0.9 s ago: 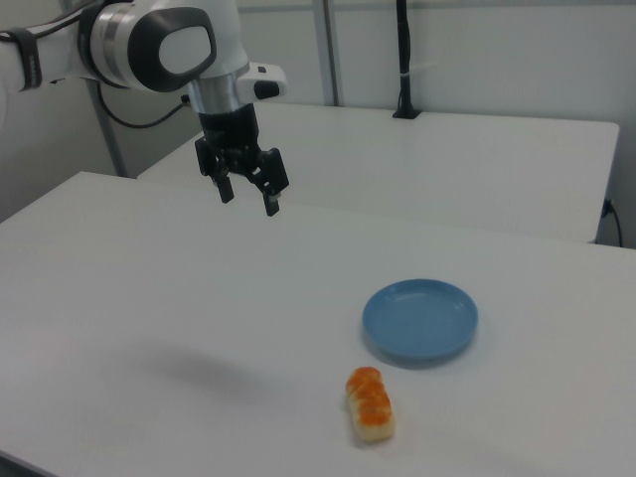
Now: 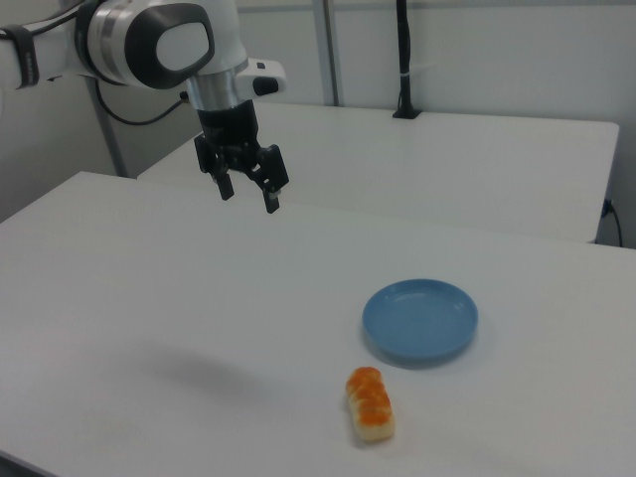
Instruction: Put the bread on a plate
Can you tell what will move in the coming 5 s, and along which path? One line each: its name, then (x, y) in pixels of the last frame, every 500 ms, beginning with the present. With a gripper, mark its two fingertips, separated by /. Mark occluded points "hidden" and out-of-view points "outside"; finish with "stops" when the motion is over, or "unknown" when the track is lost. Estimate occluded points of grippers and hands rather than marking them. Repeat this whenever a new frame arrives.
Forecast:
bread roll: (370, 403) (370, 403) (370, 403) (370, 403) (370, 403) (370, 403) (370, 404) (369, 405) (369, 405) (375, 374) (383, 340)
gripper: (274, 210)/(233, 199) (277, 211)/(235, 199) (277, 211)/(235, 200) (281, 211)/(236, 202) (297, 247)/(248, 241) (357, 307)/(303, 309) (374, 339)/(320, 343) (387, 358)/(334, 363) (385, 385)/(339, 392) (382, 380)/(351, 385) (395, 307)/(365, 309)

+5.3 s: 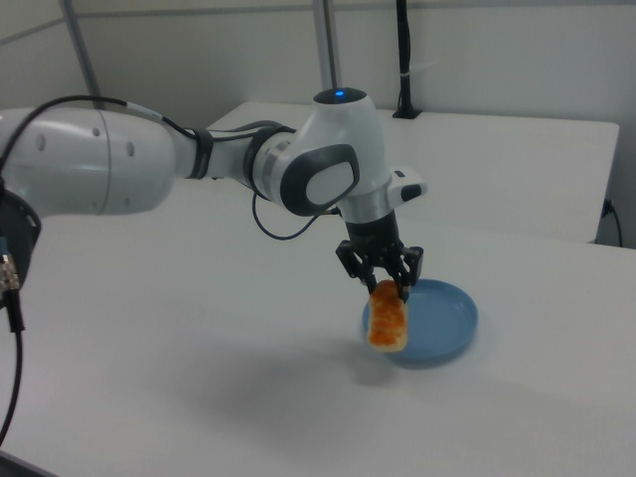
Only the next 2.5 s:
bread roll: (388, 316) (417, 316) (433, 315) stops
gripper: (406, 301)/(378, 297) (442, 294)/(417, 288) (447, 297)/(404, 286) (417, 264)/(374, 253) (321, 207)/(278, 192) (282, 197)/(239, 185)

